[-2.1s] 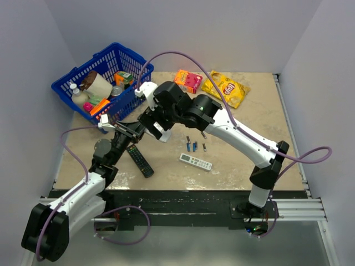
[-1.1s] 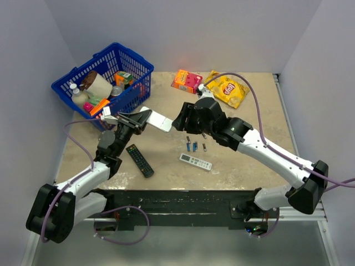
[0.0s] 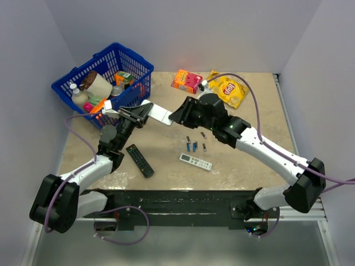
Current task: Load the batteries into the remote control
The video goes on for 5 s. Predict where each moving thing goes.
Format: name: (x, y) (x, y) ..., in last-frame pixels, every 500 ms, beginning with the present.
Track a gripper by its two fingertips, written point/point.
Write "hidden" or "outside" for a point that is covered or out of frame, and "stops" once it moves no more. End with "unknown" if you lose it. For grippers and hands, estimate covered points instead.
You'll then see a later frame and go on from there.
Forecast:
plain white remote control: (158, 112) (158, 111) (159, 110) (160, 110) (162, 113) (167, 116) (168, 118) (168, 119) (168, 118) (167, 117) (166, 116)
robot's left gripper: (152, 105)/(152, 103) (152, 103)/(152, 102) (153, 102)/(153, 101) (155, 102)/(155, 101) (157, 105)/(157, 103) (164, 106)/(164, 105) (166, 109)/(166, 108) (166, 109)/(166, 108) (166, 109)/(167, 107) stops
robot's right gripper: (170, 116)/(176, 118) (170, 115)/(174, 117) (169, 115)/(173, 116) (167, 112)/(179, 115) (174, 112)/(188, 98) (179, 137)/(179, 118) (179, 136)/(178, 124) (176, 137)/(174, 126) (175, 137)/(173, 128) (173, 135)/(171, 127) (171, 133)/(170, 127)

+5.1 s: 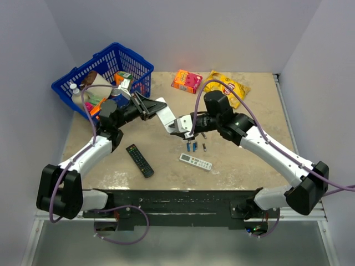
plain white remote control: (166, 115) (164, 113) (171, 118) (169, 115) (170, 113) (171, 113) (202, 116) (233, 127) (243, 132) stops
robot's left gripper: (166, 106)/(167, 104) (165, 103)/(165, 102) (171, 108)/(172, 107) (165, 103)/(166, 103) (168, 103)/(170, 103) (169, 104)/(172, 103) (140, 95)/(157, 94) (98, 95)/(121, 91) (86, 99)/(110, 93) (69, 99)/(95, 91) (55, 93)/(82, 82)
robot's right gripper: (170, 133)/(169, 126) (168, 129)/(166, 123) (164, 120)/(163, 113) (175, 114)/(186, 92) (167, 125)/(181, 112) (168, 121)/(175, 115) (189, 123)/(199, 118) (235, 130)/(245, 132) (234, 134)/(249, 138) (253, 97)/(274, 104) (293, 77)/(320, 88)

